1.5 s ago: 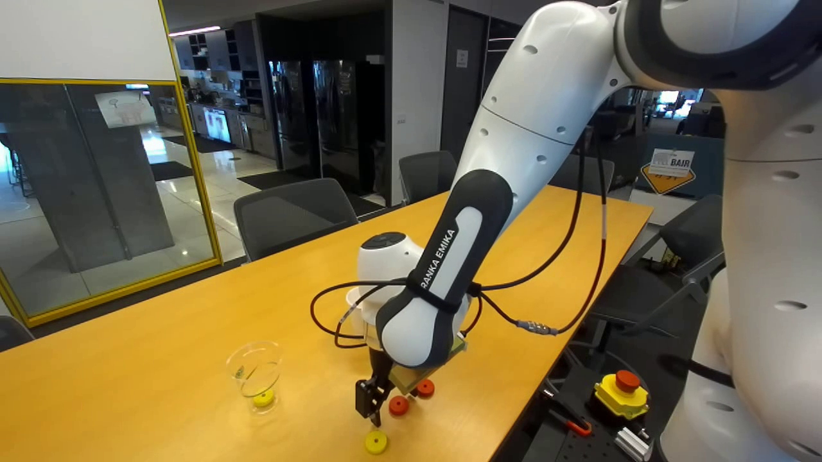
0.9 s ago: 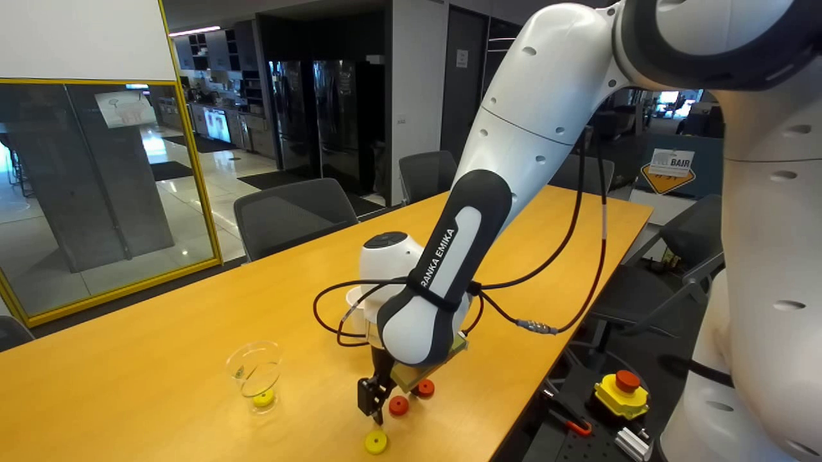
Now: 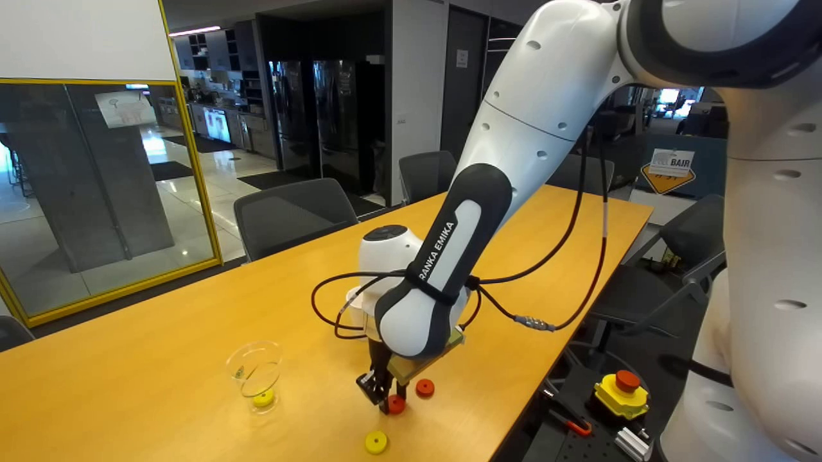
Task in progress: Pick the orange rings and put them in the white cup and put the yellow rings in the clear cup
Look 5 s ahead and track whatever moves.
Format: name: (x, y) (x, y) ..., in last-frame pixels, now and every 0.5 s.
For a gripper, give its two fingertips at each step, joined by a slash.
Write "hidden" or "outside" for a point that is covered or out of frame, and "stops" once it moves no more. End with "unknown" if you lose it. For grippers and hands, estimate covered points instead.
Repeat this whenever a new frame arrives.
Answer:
orange ring: (396, 404) (386, 363) (376, 321) (369, 287) hidden hidden hidden hidden hidden hidden hidden
gripper: (400, 397)/(385, 409) (388, 344)/(372, 353) (380, 289)/(365, 295) (375, 285)/(361, 290) (374, 285)/(358, 291) (381, 282)/(349, 296) (380, 310)/(345, 329) (393, 356)/(355, 381) (404, 388)/(367, 417) (400, 407)/(361, 439) (399, 422)/(360, 455)

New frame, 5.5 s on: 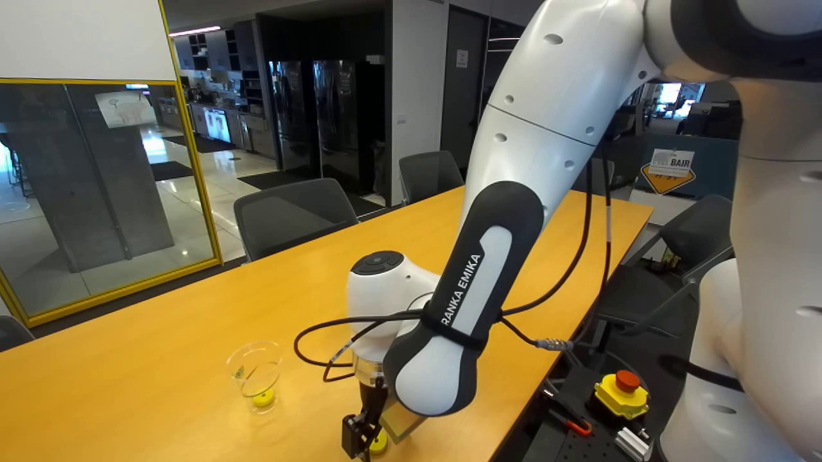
yellow ring: (376, 441) (376, 441) (377, 441) (374, 429) (349, 387) (309, 342) (271, 337) (265, 361) (262, 376) (262, 384) (262, 392)
gripper: (405, 426)/(366, 459) (403, 422)/(364, 454) (395, 429)/(367, 452) (388, 431)/(370, 446) (360, 384)/(342, 396) (319, 336)/(301, 349) (279, 333)/(259, 346) (267, 341)/(247, 355) (276, 329)/(239, 356) (294, 318)/(251, 347) (360, 332)/(323, 362)

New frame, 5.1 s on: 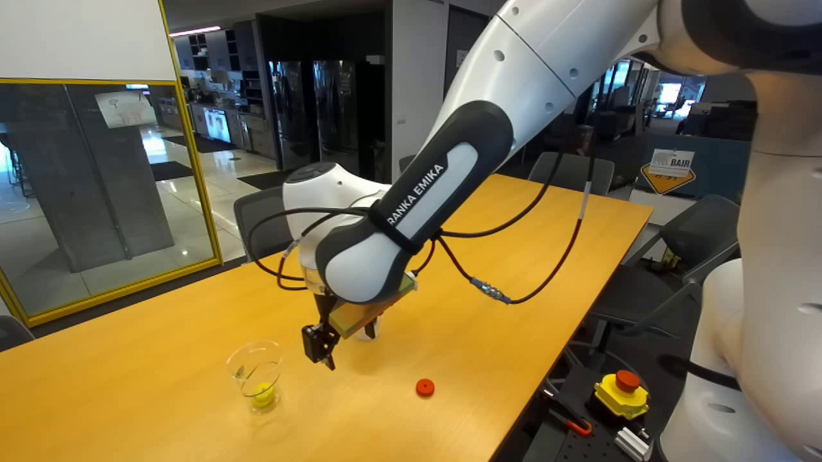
orange ring: (425, 388) (425, 388) (425, 388) (425, 388) (425, 388) (425, 388) (423, 385) (411, 358) (389, 314) (380, 311) (371, 308)
gripper: (369, 336)/(333, 365) (410, 355)/(375, 378) (426, 357)/(390, 376) (437, 376)/(401, 394) (440, 380)/(404, 397) (438, 380)/(405, 394) (430, 382)/(414, 389) (420, 355)/(404, 361) (392, 299)/(376, 304) (377, 285)/(361, 290) (374, 287)/(357, 293)

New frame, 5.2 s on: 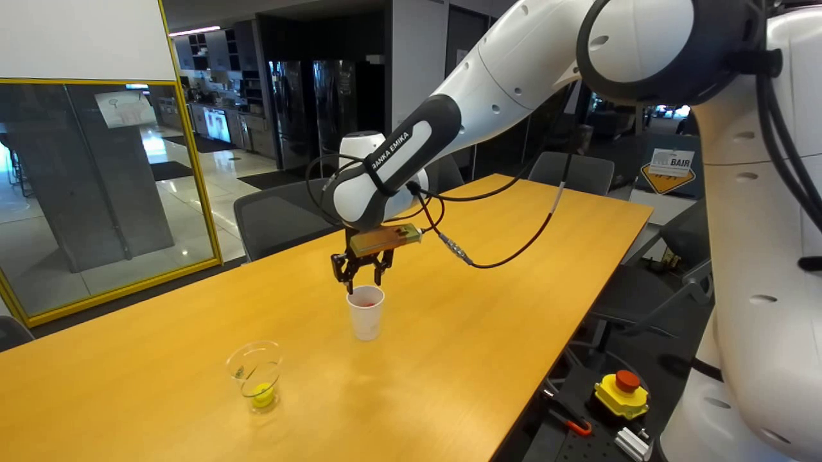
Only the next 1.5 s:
gripper: (376, 284)/(352, 292) (388, 273)/(355, 286) (418, 265)/(388, 284) (468, 253)/(443, 274)

